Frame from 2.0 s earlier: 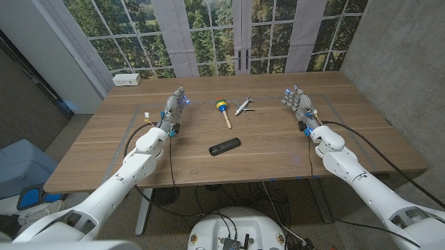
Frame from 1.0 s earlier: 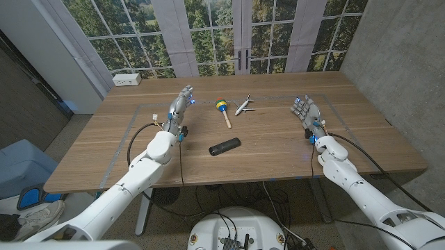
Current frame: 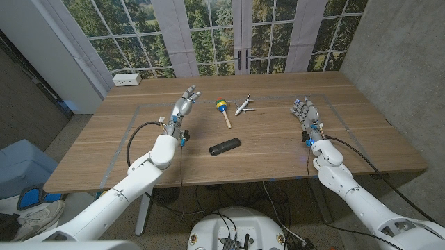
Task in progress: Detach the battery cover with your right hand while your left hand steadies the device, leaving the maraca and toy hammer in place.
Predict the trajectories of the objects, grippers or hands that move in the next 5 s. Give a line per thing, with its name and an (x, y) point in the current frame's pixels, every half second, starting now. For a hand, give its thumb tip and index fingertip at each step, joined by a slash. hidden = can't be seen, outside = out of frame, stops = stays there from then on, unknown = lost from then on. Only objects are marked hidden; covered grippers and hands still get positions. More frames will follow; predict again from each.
left robot hand: (201, 92)/(195, 86) (207, 96)/(200, 88) (213, 99)/(206, 89) (218, 105)/(211, 92) (223, 111)/(216, 97) (227, 117)/(220, 101) (229, 124)/(223, 107) (228, 130)/(224, 113) (227, 135)/(223, 119) (227, 139)/(223, 126) (227, 143)/(222, 132)
right robot hand: (305, 97)/(297, 100) (306, 98)/(298, 101) (307, 99)/(298, 102) (309, 100)/(300, 102) (311, 101)/(302, 103) (313, 103)/(303, 105) (316, 105)/(306, 107) (318, 106)/(307, 107) stops

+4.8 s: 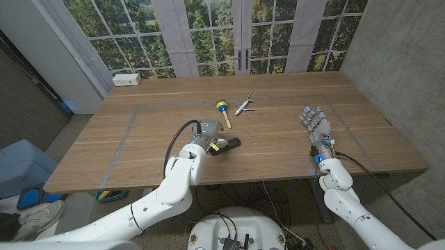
black remote control: (225, 147) (225, 147) (225, 147) (225, 147) (224, 146) (223, 145) (223, 144) (226, 145) (228, 137) (230, 128) (232, 119)
black battery cover: (234, 143) (234, 143) (234, 143) (234, 143) (234, 142) (233, 141) (232, 140) (235, 141) (236, 133) (237, 122) (240, 114)
left robot hand: (227, 142)/(222, 130) (228, 145)/(221, 135) (229, 148)/(220, 138) (230, 150)/(219, 142) (229, 149)/(219, 141) (228, 147)/(218, 140) (226, 148)/(218, 140) (225, 152)/(220, 142) (227, 145)/(221, 134) (229, 136)/(223, 125) (232, 128)/(225, 117)
right robot hand: (318, 106)/(307, 108) (319, 107)/(308, 108) (320, 108)/(309, 109) (321, 110)/(309, 110) (322, 109)/(310, 110) (323, 109)/(311, 110) (323, 109)/(311, 110) (323, 109)/(311, 110) (319, 109)/(309, 110) (313, 108)/(306, 110) (305, 106)/(298, 108)

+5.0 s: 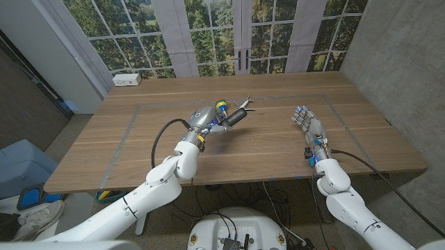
black remote control: (232, 119) (235, 116) (238, 112) (242, 110) (246, 111) (248, 111) (249, 113) stops
black battery cover: (240, 114) (243, 110) (246, 106) (250, 105) (254, 105) (256, 106) (256, 107) stops
left robot hand: (232, 128)/(225, 117) (234, 124)/(228, 112) (237, 121)/(231, 109) (241, 119)/(235, 106) (244, 119)/(239, 107) (246, 120)/(241, 108) (245, 121)/(241, 109) (244, 122)/(241, 109) (244, 122)/(241, 109) (245, 123)/(241, 109) (248, 124)/(243, 110)
right robot hand: (305, 106)/(298, 108) (298, 106)/(292, 107) (292, 105)/(286, 107) (288, 105)/(282, 107) (282, 104)/(276, 106) (277, 103)/(270, 106) (269, 107)/(266, 106) (265, 110)/(263, 104) (262, 108)/(261, 104) (259, 107)/(259, 104) (256, 107)/(258, 104)

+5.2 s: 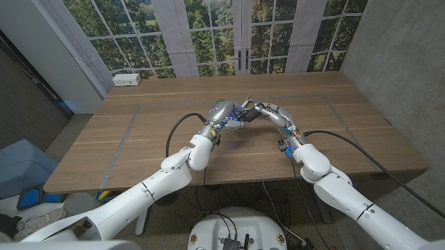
black battery cover: (258, 110) (259, 110) (261, 110) (261, 110) (261, 108) (262, 107) (263, 105) (264, 104) (267, 101) (271, 99) (272, 99)
right robot hand: (255, 108)/(258, 104) (253, 111)/(258, 105) (255, 112)/(260, 105) (255, 111)/(262, 105) (256, 110)/(263, 104) (257, 108)/(264, 103) (258, 106)/(265, 101) (260, 105)/(266, 100) (266, 99)/(270, 98) (279, 95)/(276, 101) (280, 94)/(276, 100)

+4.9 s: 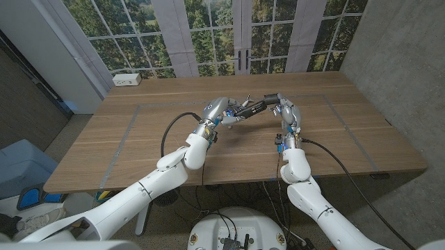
black remote control: (250, 110) (249, 111) (248, 113) (244, 115) (240, 119) (234, 123) (229, 127) (226, 133) (223, 136) (220, 136) (219, 136)
black battery cover: (272, 99) (274, 98) (280, 97) (283, 99) (285, 103) (284, 110) (282, 117) (282, 120) (283, 123) stops
left robot hand: (245, 117)/(241, 106) (244, 117)/(241, 106) (243, 119)/(239, 108) (240, 121)/(235, 110) (235, 124)/(230, 113) (230, 128)/(225, 117) (225, 132)/(220, 122) (222, 137)/(218, 127) (220, 141)/(216, 131) (216, 141)/(214, 131) (215, 139)/(212, 126)
right robot hand: (280, 94)/(276, 101) (282, 93)/(278, 99) (287, 93)/(284, 99) (291, 94)/(288, 101) (292, 99)/(290, 105) (289, 105)/(288, 112) (287, 110)/(286, 119) (286, 113)/(286, 123) (285, 116)/(286, 125) stops

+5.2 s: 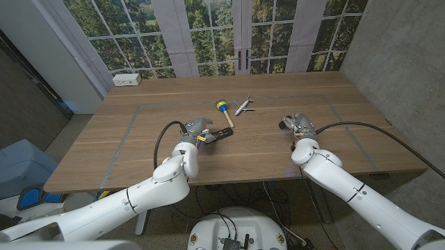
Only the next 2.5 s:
left robot hand: (216, 138)/(212, 122) (218, 135)/(211, 114) (224, 129)/(210, 104) (225, 118)/(211, 98) (220, 109)/(211, 96) (216, 103)/(211, 95)
right robot hand: (283, 119)/(288, 124) (283, 118)/(293, 116) (284, 117)/(297, 111) (284, 113)/(294, 109) (286, 107)/(292, 104) (287, 103)/(292, 101)

